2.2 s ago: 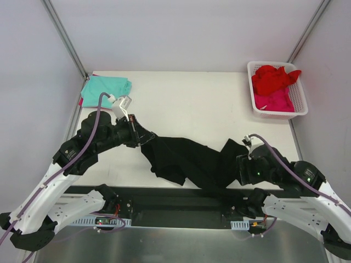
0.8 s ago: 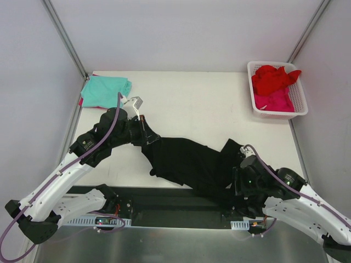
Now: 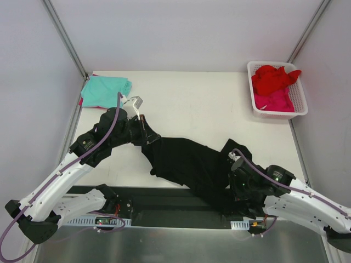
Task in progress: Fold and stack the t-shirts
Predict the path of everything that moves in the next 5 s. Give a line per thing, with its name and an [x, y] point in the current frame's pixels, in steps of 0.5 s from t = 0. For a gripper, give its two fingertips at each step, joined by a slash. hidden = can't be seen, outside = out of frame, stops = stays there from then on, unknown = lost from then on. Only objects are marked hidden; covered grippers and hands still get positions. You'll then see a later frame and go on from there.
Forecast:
robot's right gripper: [230, 199]/[232, 199] [218, 187]/[218, 187] [181, 159]/[181, 159] [177, 161]/[183, 158] [198, 157]/[204, 155] [200, 164]/[204, 162] [196, 165]/[200, 163] [191, 168]/[195, 166] [191, 169]/[196, 168] [195, 176]/[199, 174] [198, 173]/[198, 173]

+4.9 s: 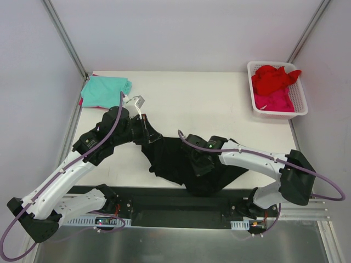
black t-shirt with daisy print: [196, 162] [196, 161] [196, 161] [195, 158] [192, 147] [186, 109] [195, 102] [192, 108] [180, 102] [184, 75] [179, 88]
robot's left gripper: [160, 135]/[161, 135] [161, 135]/[162, 135] [162, 135]/[162, 135] [163, 134]/[164, 134] [159, 116]/[159, 116] [103, 36]/[104, 36] [64, 42]/[65, 41] [80, 47]/[81, 47] [99, 24]/[100, 24] outside [43, 32]/[43, 32]
robot's right gripper: [198, 175]/[199, 175] [202, 141]/[202, 141] [222, 148]/[222, 148] [231, 171]/[231, 171] [237, 138]/[237, 138] [280, 54]/[280, 54] [326, 43]/[326, 43] [296, 78]/[296, 78] [280, 39]/[280, 39] [294, 20]/[294, 20] [313, 45]/[313, 45]

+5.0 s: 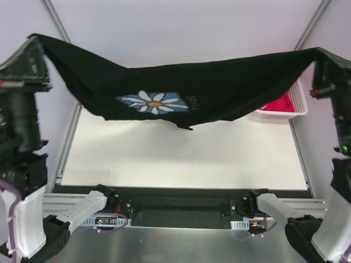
black t-shirt with daisy print: [178, 89] [181, 113] [181, 75] [179, 80] [176, 101] [173, 122] [178, 112] [183, 100] [189, 88] [176, 127] [179, 125]
robot's left gripper: [36, 33]/[36, 33] outside outside outside [26, 3]/[27, 4] outside outside outside [108, 63]/[108, 63] [83, 98]/[84, 98] [111, 45]/[112, 45]
robot's right gripper: [318, 46]/[318, 46] [339, 35]/[339, 35] [308, 6]/[308, 6] [335, 1]/[335, 1] [338, 31]/[338, 31] [312, 28]/[312, 28] [258, 31]/[258, 31] [272, 6]/[272, 6] [266, 68]/[266, 68] [272, 96]/[272, 96] [268, 65]/[268, 65]

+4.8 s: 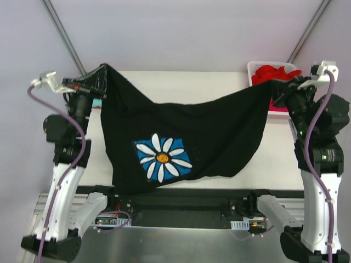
black t-shirt with daisy print: [178, 134] [180, 105] [197, 8] [193, 90] [177, 82] [178, 84] [180, 86] [181, 90] [182, 100] [175, 162] [188, 148]
robot's left gripper: [104, 63]/[104, 63] [138, 17]/[138, 17] outside [120, 40]/[121, 41] outside outside [64, 3]/[65, 3] [56, 10]/[57, 10] [39, 28]/[40, 29] outside [66, 20]/[67, 20]
robot's right gripper: [272, 79]/[272, 79] [242, 53]/[242, 53] outside [264, 44]/[264, 44] [273, 18]/[273, 18] [282, 14]/[282, 14] [309, 15]/[309, 15] [320, 18]/[320, 18] [342, 44]/[342, 44] outside [316, 36]/[316, 36]

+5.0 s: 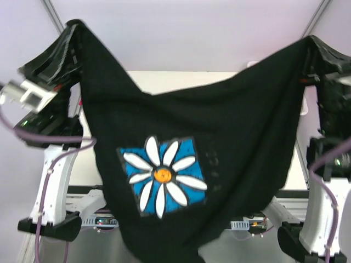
black t-shirt with daisy print: [189, 147] [181, 76] [185, 60] [178, 104] [167, 140] [166, 150] stops
robot's left gripper: [72, 18]/[72, 19] outside [110, 1]/[111, 1] [104, 87]/[105, 87] [73, 114]/[96, 125] [96, 98]/[114, 104] [128, 106]/[142, 101] [142, 86]/[153, 79] [134, 88]/[147, 82] [135, 89]/[147, 82] [134, 95]/[150, 91]
robot's right gripper: [311, 34]/[311, 34] [268, 16]/[268, 16] [273, 19]/[273, 19] [258, 87]/[258, 87] [254, 118]/[276, 118] [247, 110]/[267, 110] [234, 114]/[251, 118] [231, 101]/[248, 105] [226, 104]/[244, 107] [201, 104]/[217, 104] [208, 104]/[226, 102]

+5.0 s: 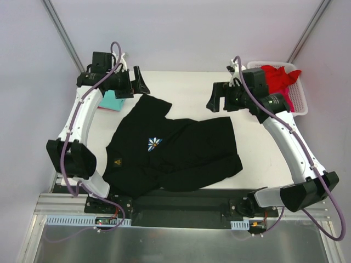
robot's left gripper: [134, 95]/[150, 91] [143, 104]/[152, 103] [135, 85]/[151, 84] [133, 91]/[147, 91] [136, 87]/[149, 87] [138, 91]/[150, 90] [137, 95]/[148, 94] [141, 97]/[151, 96] stops
robot's right gripper: [208, 106]/[225, 104] [209, 112]/[227, 109] [212, 120]/[232, 116] [216, 125]/[235, 121] [213, 130]/[232, 125] [211, 131]/[229, 126] [211, 132]/[229, 126] [212, 132]/[230, 126] [213, 133]/[231, 127] [212, 133]/[230, 127] [210, 133]/[228, 127]

